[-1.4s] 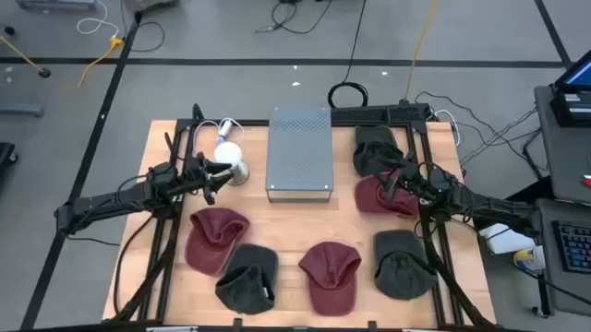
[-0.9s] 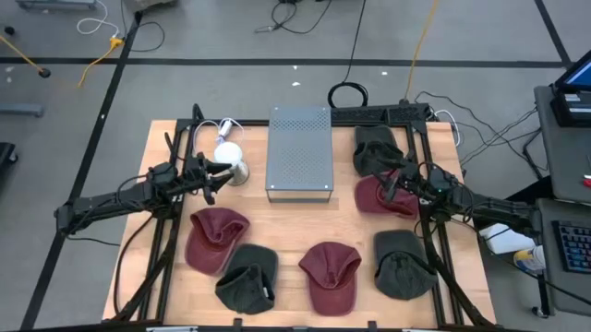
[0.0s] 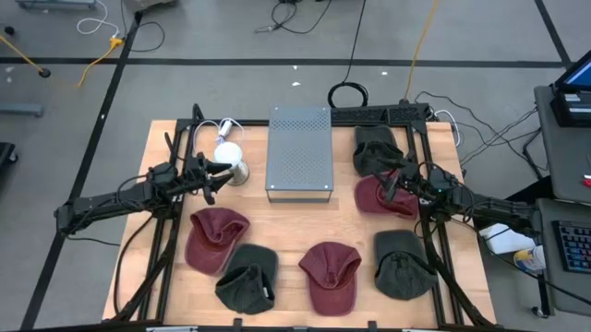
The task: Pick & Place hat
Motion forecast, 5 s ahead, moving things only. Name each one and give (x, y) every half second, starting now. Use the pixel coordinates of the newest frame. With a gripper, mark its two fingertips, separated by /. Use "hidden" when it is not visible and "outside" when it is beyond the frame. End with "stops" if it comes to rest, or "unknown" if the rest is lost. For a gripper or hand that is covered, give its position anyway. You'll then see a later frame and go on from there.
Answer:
robot's left gripper: (233, 167)/(235, 175) (233, 167)/(235, 175) (233, 167)/(235, 175) (233, 167)/(235, 175) (224, 166)/(225, 175) (207, 169)/(208, 173) (202, 194)/(207, 195) (208, 216)/(217, 218) (213, 229)/(223, 232) (212, 241)/(223, 245) (221, 240)/(232, 243)

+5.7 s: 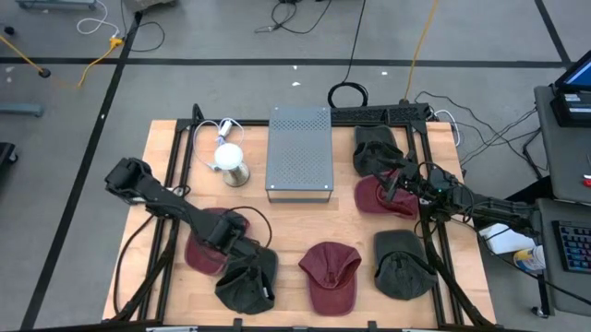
maroon baseball cap: (216, 240) (215, 240) (215, 240) (216, 240) (219, 233) (229, 221) (247, 213) (263, 194) (269, 185) (276, 177) (284, 160)
robot's left gripper: (223, 244)/(234, 246) (220, 243)/(230, 246) (220, 245)/(228, 247) (224, 246)/(224, 246) (225, 237)/(225, 237) (223, 227)/(223, 227) (233, 220)/(233, 220) (248, 203)/(248, 203) (260, 193)/(260, 193) (263, 186)/(263, 186) (267, 173)/(267, 173)
robot's right gripper: (371, 173)/(376, 163) (371, 173)/(376, 163) (371, 173)/(376, 163) (371, 173)/(376, 163) (371, 173)/(376, 163) (371, 172)/(377, 162) (371, 172)/(377, 162) (372, 171)/(377, 160) (373, 170)/(379, 157) (388, 144)/(395, 133) (360, 163)/(359, 153)

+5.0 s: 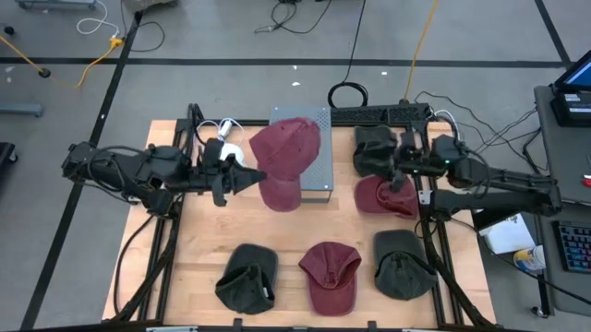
maroon baseball cap: (284, 160) (279, 141) (274, 122) (273, 108) (297, 110) (334, 117) (332, 114) (328, 119) (334, 136) (286, 177) (255, 159)
robot's left gripper: (267, 173)/(267, 173) (260, 160)/(260, 161) (256, 152)/(256, 152) (254, 142)/(254, 142) (281, 146)/(281, 146) (311, 147)/(311, 147) (311, 143)/(311, 144) (311, 153)/(310, 161) (285, 150)/(282, 166) (269, 147)/(265, 163) (270, 148)/(263, 174)
robot's right gripper: (360, 163)/(359, 153) (355, 162)/(348, 156) (349, 158)/(340, 156) (347, 146)/(337, 145) (347, 151)/(333, 151) (369, 157)/(348, 152) (365, 151)/(355, 149) (363, 147)/(363, 147) (372, 162)/(371, 162) (332, 182)/(331, 182) (302, 173)/(301, 173)

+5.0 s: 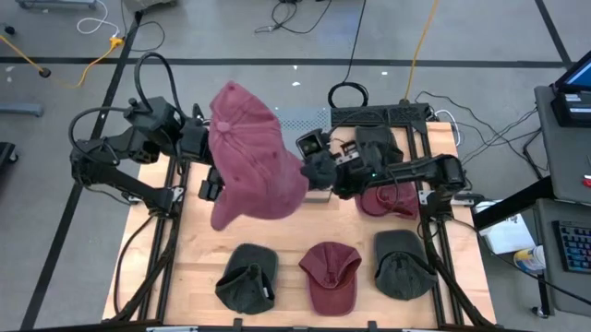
maroon baseball cap: (255, 159) (263, 157) (258, 166) (255, 174) (249, 152) (242, 129) (244, 103) (257, 99) (274, 107) (296, 121) (306, 128)
robot's left gripper: (270, 148)/(263, 174) (271, 132)/(269, 157) (274, 142)/(268, 164) (267, 154)/(264, 162) (261, 150)/(261, 150) (242, 125)/(242, 125) (233, 106)/(233, 106) (231, 104)/(231, 104) (244, 113)/(244, 113) (260, 122)/(260, 122) (270, 125)/(270, 125)
robot's right gripper: (302, 173)/(301, 173) (310, 175)/(309, 175) (305, 181)/(304, 181) (302, 182)/(301, 182) (302, 177)/(290, 181) (320, 182)/(292, 189) (332, 212)/(302, 210) (334, 176)/(312, 156) (344, 109)/(345, 87) (328, 109)/(329, 91) (318, 130)/(317, 113)

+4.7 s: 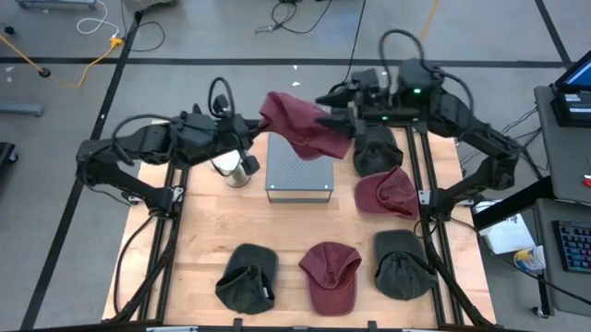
maroon baseball cap: (305, 125) (307, 130) (310, 135) (313, 139) (308, 124) (302, 109) (299, 105) (297, 115) (296, 125) stops
robot's left gripper: (269, 124)/(269, 124) (271, 124)/(271, 124) (270, 127)/(270, 127) (270, 147)/(274, 155) (274, 172)/(276, 178) (272, 162)/(274, 168) (253, 155)/(256, 162) (247, 159)/(250, 166) stops
robot's right gripper: (316, 121)/(316, 104) (318, 129)/(318, 116) (320, 124)/(320, 123) (323, 120)/(323, 120) (322, 109)/(322, 109) (312, 88)/(312, 88) (299, 80)/(299, 80) (292, 96)/(292, 96) (296, 112)/(296, 112) (299, 115)/(299, 115) (298, 124)/(298, 123)

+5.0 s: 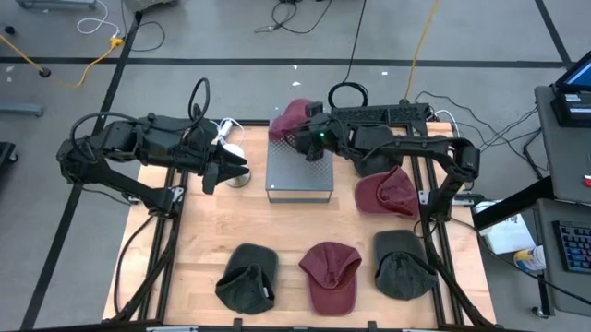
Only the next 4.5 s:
robot's right gripper: (298, 124)/(298, 123) (300, 129)/(300, 127) (303, 137)/(304, 126) (307, 151)/(309, 135) (325, 167)/(331, 151) (360, 209)/(365, 196) (375, 219)/(378, 204) (379, 221)/(381, 207) (377, 215)/(378, 204) (376, 210)/(377, 210)

